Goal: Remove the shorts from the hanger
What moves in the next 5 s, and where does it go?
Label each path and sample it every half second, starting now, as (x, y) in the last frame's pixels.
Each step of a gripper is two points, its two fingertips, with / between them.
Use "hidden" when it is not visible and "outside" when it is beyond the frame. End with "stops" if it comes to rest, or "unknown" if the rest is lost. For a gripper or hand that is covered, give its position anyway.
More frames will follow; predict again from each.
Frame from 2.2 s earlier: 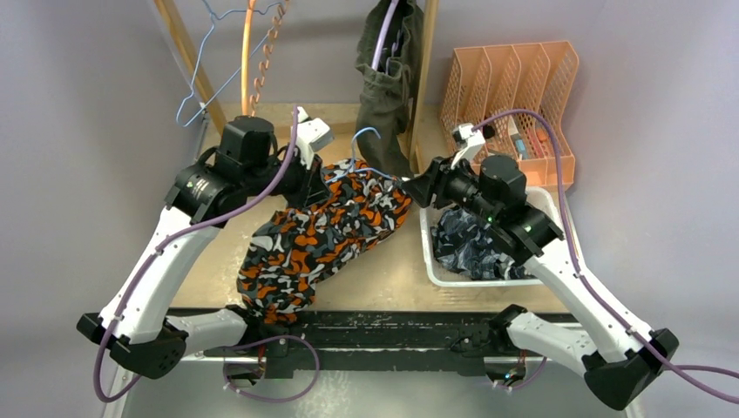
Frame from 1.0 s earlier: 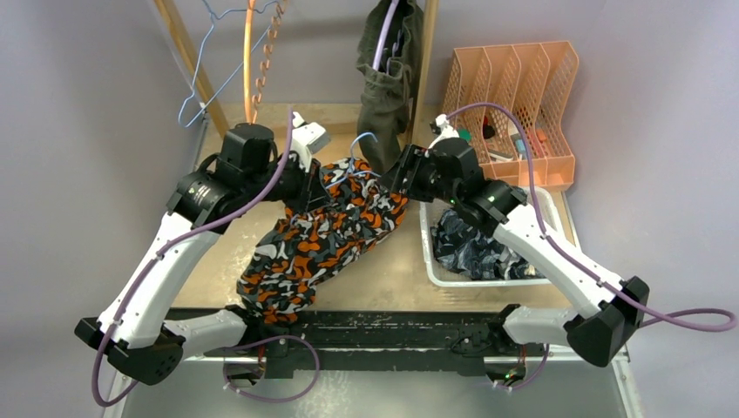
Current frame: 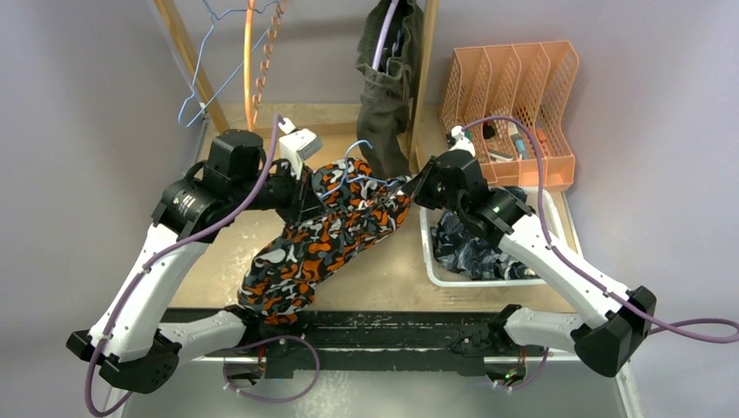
light blue wire hanger: (348, 196) (346, 199) (348, 194) (348, 194) (352, 195) (354, 196) (355, 198) (357, 201) (357, 204) (358, 207) (362, 209)
robot's left gripper: (329, 210)/(330, 211) (329, 217)/(330, 218) (327, 214)/(328, 215) (327, 212)/(328, 213) (338, 214)/(339, 214) (347, 211)/(348, 212) (347, 215)/(348, 215) (346, 217)/(347, 218) (342, 221)/(343, 222) (330, 206)/(344, 215) (292, 202)/(317, 213)
robot's right gripper: (406, 186)/(406, 186) (422, 181)/(422, 181) (409, 187)/(409, 187) (402, 205)/(411, 208) (392, 192)/(400, 189) (369, 184)/(380, 175) (357, 176)/(370, 168) (348, 177)/(355, 172) (342, 174)/(344, 173) (349, 175)/(349, 175) (369, 168)/(369, 168)

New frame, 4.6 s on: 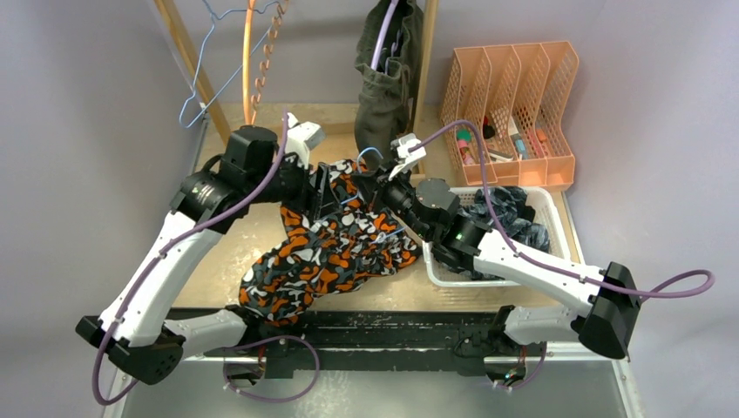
light blue wire hanger: (358, 208) (364, 210) (369, 211) (369, 211) (372, 212) (385, 211) (415, 208) (417, 219) (409, 234) (394, 234) (380, 227)
robot's left gripper: (321, 196)/(341, 207) (291, 211)/(316, 221) (296, 220)/(313, 226) (298, 221)/(310, 225) (303, 222)/(304, 223) (290, 219)/(292, 220) (295, 203)/(296, 203) (332, 192)/(350, 193) (275, 179)/(305, 180) (324, 222)/(344, 232) (333, 232)/(347, 241)
robot's right gripper: (353, 174)/(353, 174) (370, 168)/(370, 168) (373, 169)/(373, 169) (374, 168)/(374, 168) (378, 170)/(378, 170) (395, 171)/(395, 171) (443, 165)/(444, 165) (451, 183)/(451, 183) (420, 189)/(420, 189) (398, 179)/(398, 179) (385, 179)/(385, 179)

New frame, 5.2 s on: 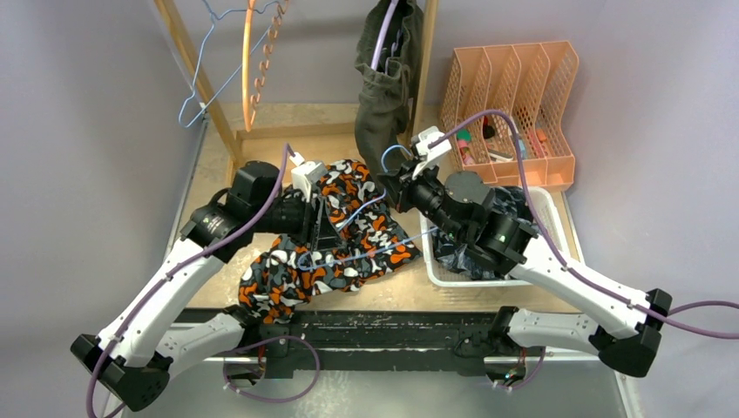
light blue wire hanger: (374, 224) (359, 227) (333, 222) (296, 195) (293, 152) (299, 112) (304, 76) (308, 51) (309, 45) stops
robot's left gripper: (336, 239)/(345, 244) (338, 244)/(338, 245) (308, 257)/(310, 258) (274, 221)/(275, 221) (283, 196)/(285, 196) (287, 155)/(289, 155) (296, 109)/(298, 110) (296, 83)/(297, 83) (304, 86)/(305, 86) (295, 102)/(316, 101) (263, 142)/(294, 141)
robot's right gripper: (379, 173)/(379, 173) (373, 179)/(378, 176) (400, 179)/(421, 171) (412, 184)/(436, 182) (411, 199)/(434, 199) (403, 211)/(425, 214) (376, 221)/(398, 223) (379, 217)/(399, 219) (384, 217)/(404, 219) (386, 217)/(406, 215) (378, 221)/(399, 220)

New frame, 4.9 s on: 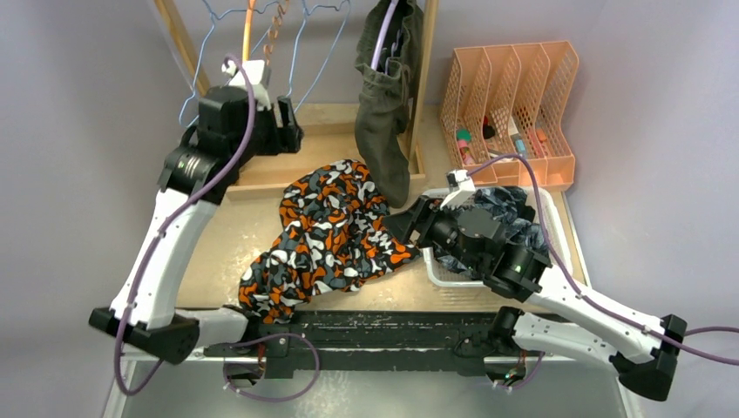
orange camouflage shorts: (326, 242) (326, 242) (326, 242) (326, 242) (329, 241) (336, 245) (340, 256) (339, 254) (338, 254) (338, 252) (354, 243)
robot's left gripper: (272, 131)/(301, 131) (239, 192)/(270, 188) (221, 214)/(254, 200) (214, 219)/(238, 200) (212, 221)/(234, 201) (219, 219)/(242, 200) (221, 219)/(244, 201) (215, 220)/(237, 201) (200, 230)/(222, 209) (206, 228)/(230, 208) (213, 227)/(237, 208)
robot's right gripper: (382, 219)/(403, 217) (355, 233)/(382, 234) (304, 241)/(338, 232) (310, 256)/(339, 249) (352, 256)/(352, 256) (358, 212)/(361, 211) (341, 243)/(354, 240) (324, 246)/(355, 236) (334, 242)/(335, 242) (334, 232)/(334, 232) (351, 217)/(351, 217)

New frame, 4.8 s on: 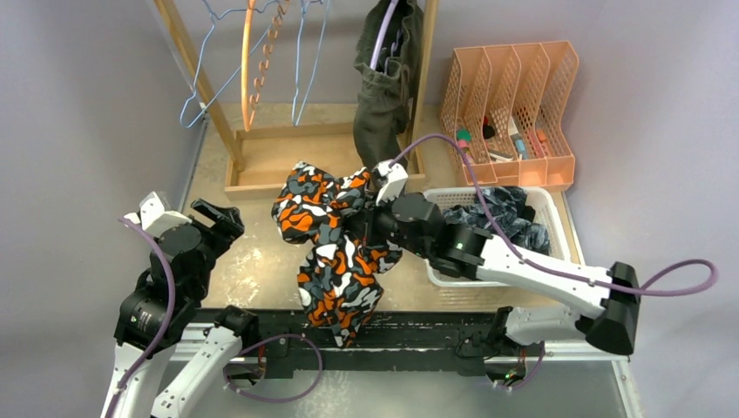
orange camouflage shorts: (338, 245) (386, 238) (434, 229) (458, 224) (482, 224) (494, 232) (494, 233) (496, 234) (507, 232) (514, 233) (514, 230)
robot's left gripper: (211, 228)/(235, 209) (217, 226)/(244, 206) (228, 224)/(256, 206) (231, 224)/(259, 206) stops
robot's right gripper: (344, 220)/(344, 220) (385, 212)/(385, 212) (456, 196)/(456, 196) (474, 190)/(475, 190) (508, 177)/(508, 177) (537, 218)/(537, 218) (526, 191)/(546, 211) (503, 167)/(521, 177) (481, 216)/(498, 235) (506, 183)/(527, 205) (506, 217)/(526, 241)

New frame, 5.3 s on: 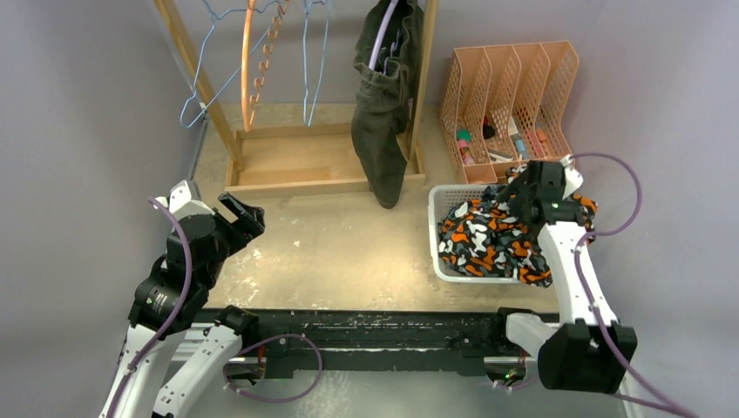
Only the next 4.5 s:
robot's right gripper: (505, 200)/(528, 221) (481, 160)/(503, 168) (422, 131)/(447, 132) (394, 83)/(422, 87) (369, 52)/(393, 57) (371, 37)/(394, 45) (368, 41)/(382, 48) (366, 43)/(368, 45) (359, 46)/(360, 47) (359, 42)/(359, 43)

